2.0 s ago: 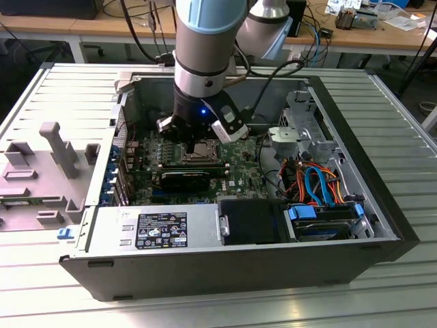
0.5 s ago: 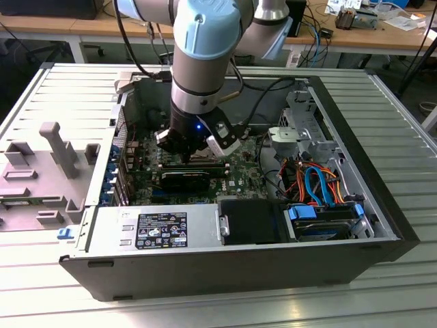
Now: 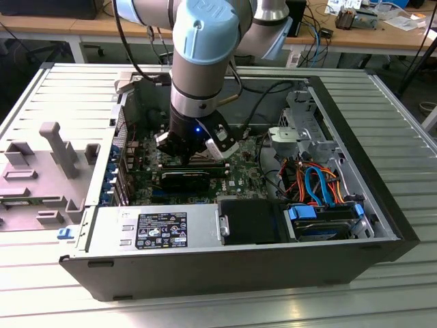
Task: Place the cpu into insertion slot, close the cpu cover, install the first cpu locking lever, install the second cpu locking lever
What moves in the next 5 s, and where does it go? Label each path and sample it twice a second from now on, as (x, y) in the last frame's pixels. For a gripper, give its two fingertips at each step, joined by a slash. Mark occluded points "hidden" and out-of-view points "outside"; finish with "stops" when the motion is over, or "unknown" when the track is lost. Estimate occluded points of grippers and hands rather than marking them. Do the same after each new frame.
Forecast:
gripper: (185, 162)/(185, 162) (181, 159)/(181, 159) (180, 151)/(180, 151) (182, 149)/(182, 149) (188, 148)/(188, 148) (193, 149)/(192, 149) stops

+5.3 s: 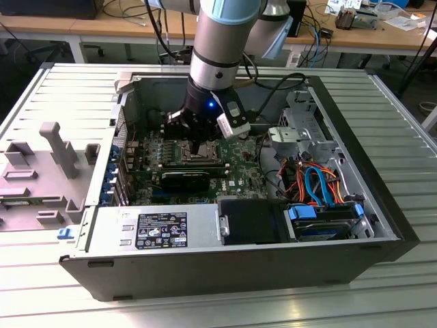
gripper: (194, 152)/(194, 152) (186, 156)/(186, 156) (182, 160)/(182, 160) stops

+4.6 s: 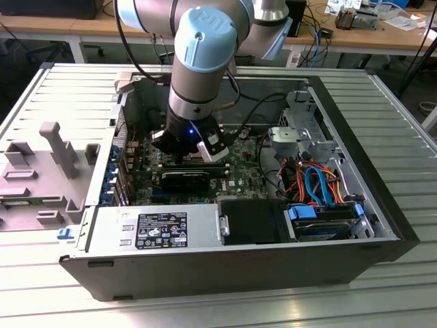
gripper: (179, 161)/(179, 161) (179, 161)/(179, 161) (179, 161)/(179, 161) (179, 161)/(179, 161) (179, 160)/(179, 160) (180, 155)/(179, 155) (185, 156)/(185, 156) (189, 162)/(189, 162) (192, 166)/(192, 166) (193, 161)/(193, 161) (193, 154)/(193, 154)

